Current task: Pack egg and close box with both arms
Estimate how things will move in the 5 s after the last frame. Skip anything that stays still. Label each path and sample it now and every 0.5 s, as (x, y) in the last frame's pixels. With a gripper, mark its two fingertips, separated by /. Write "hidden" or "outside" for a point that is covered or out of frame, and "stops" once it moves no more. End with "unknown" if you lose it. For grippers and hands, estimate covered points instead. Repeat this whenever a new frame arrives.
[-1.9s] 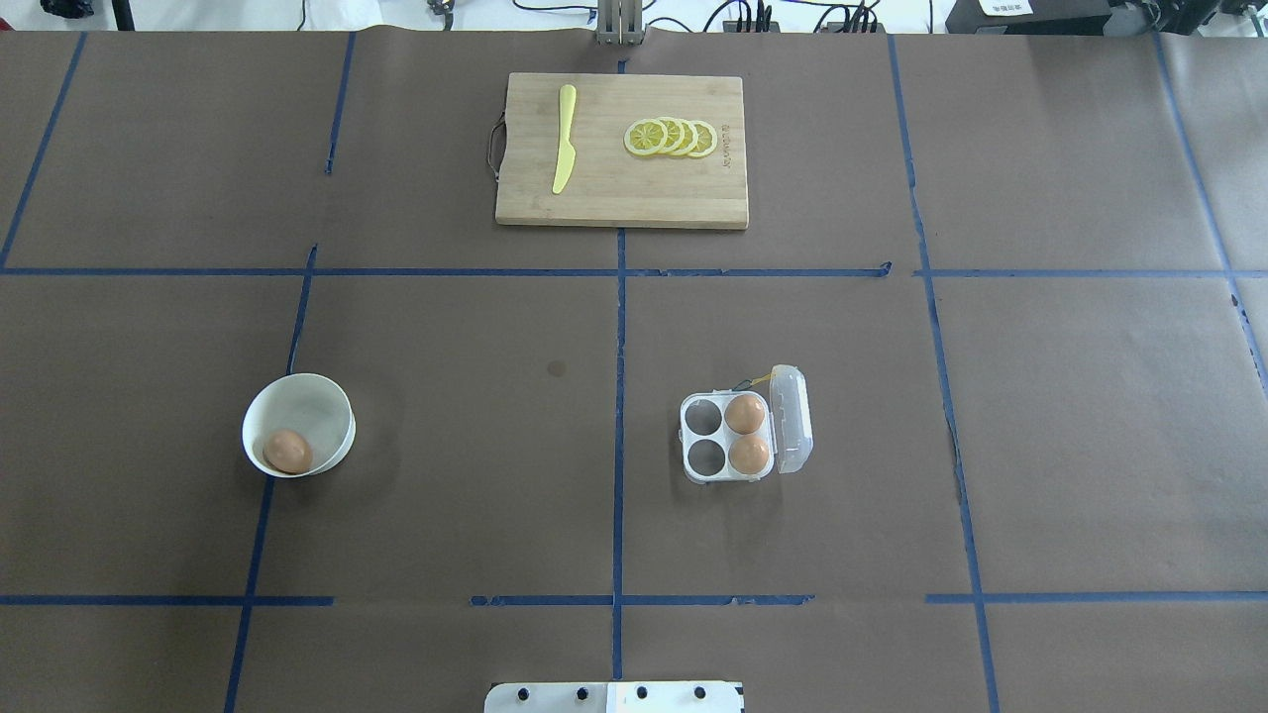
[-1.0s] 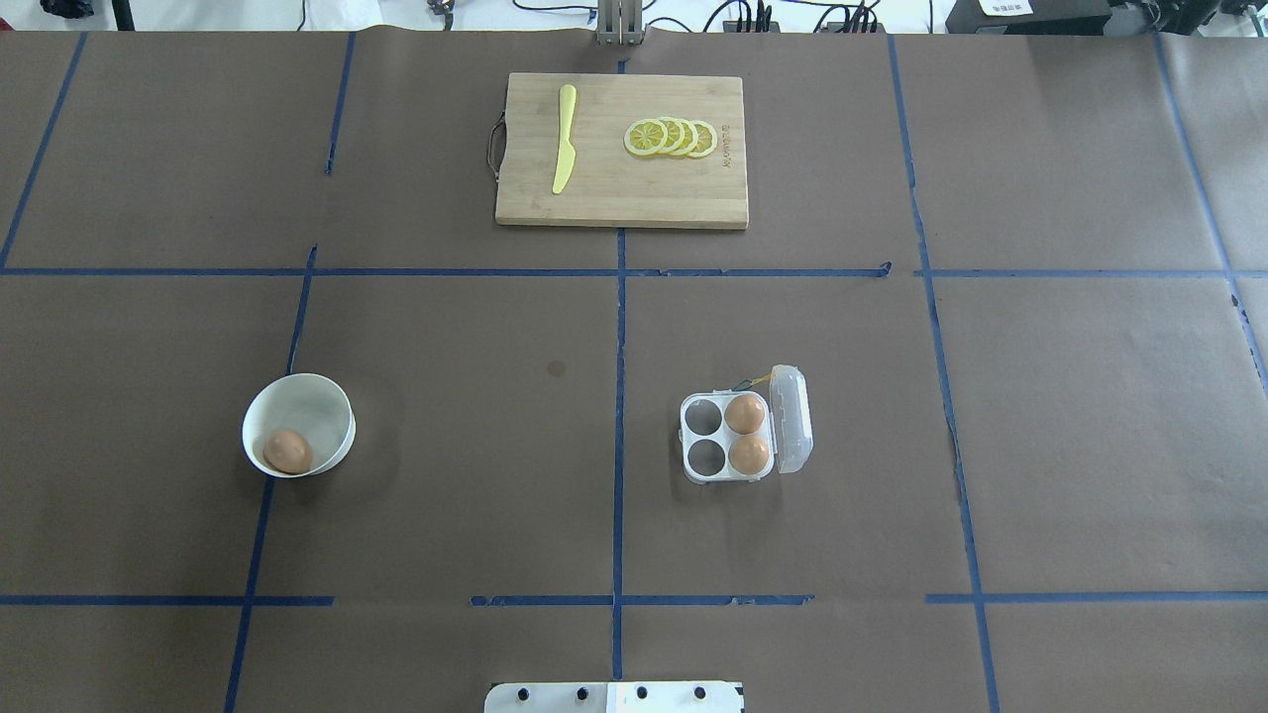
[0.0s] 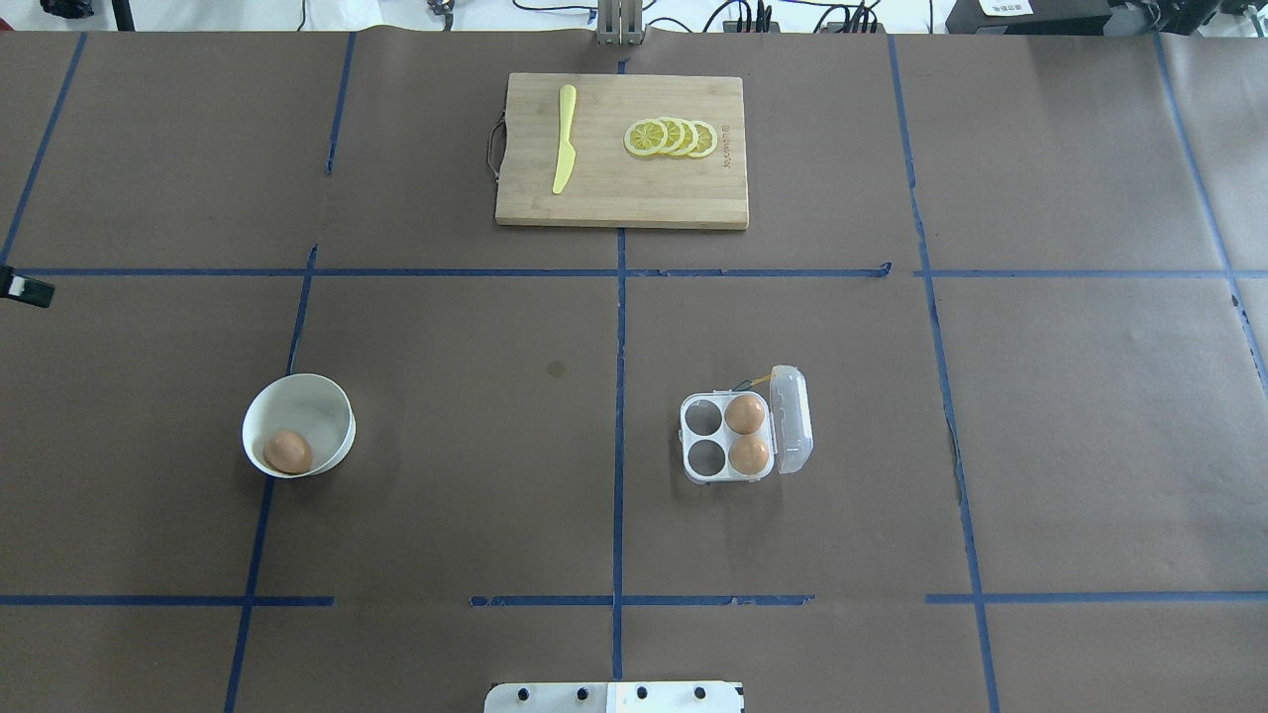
robot's left gripper: (39, 302)/(96, 301) (201, 376)/(268, 346) (263, 410)/(340, 378) (270, 415)/(345, 389) (253, 431)/(323, 408) (263, 439)/(331, 416) (267, 447)/(332, 426) (268, 457)/(332, 437) (270, 460)/(328, 442) stops

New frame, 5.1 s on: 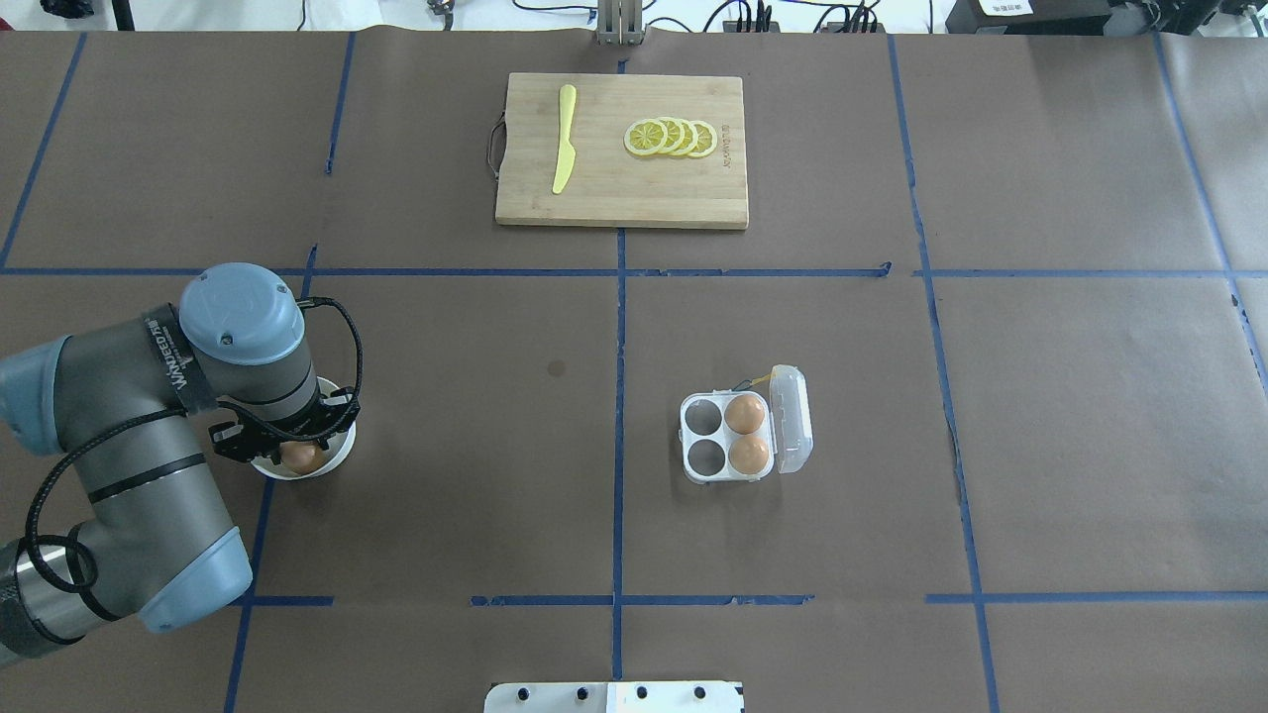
brown egg: (299, 454) (317, 407) (347, 365) (504, 375) (611, 413) (711, 456) stops
robot's left gripper: (279, 455)/(320, 443) (266, 432)/(310, 420) (317, 365)/(362, 354) (506, 376)/(548, 371) (658, 425)/(698, 424) (692, 449)/(733, 450) (695, 447)/(736, 448) (686, 440)/(744, 441) (665, 399)/(731, 400) (523, 303)/(587, 314) (392, 229)/(454, 250)
robot's right gripper: outside outside outside outside outside outside outside outside outside (1224, 313)/outside (1019, 353)/(1086, 350)

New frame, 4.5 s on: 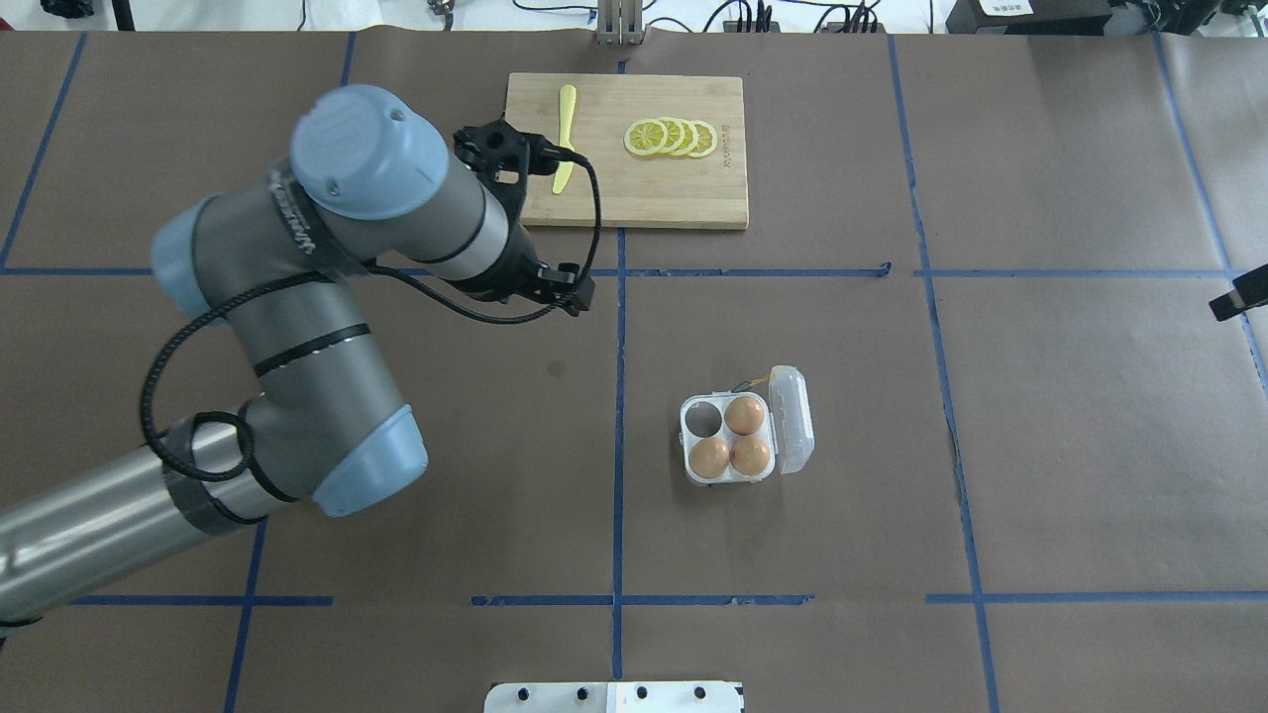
robot's left gripper: (512, 297)/(576, 309) (385, 224)/(446, 247) (338, 207)/(399, 232) (331, 204)/(392, 229) (278, 176)/(340, 204) (109, 137)/(176, 178) outside outside outside outside outside
robot's right gripper: (1211, 314)/outside (1006, 357)/(1074, 354) (856, 392)/(924, 396) (721, 396)/(795, 407) (816, 362)/(895, 382) (1062, 290)/(1144, 298) outside outside outside outside outside

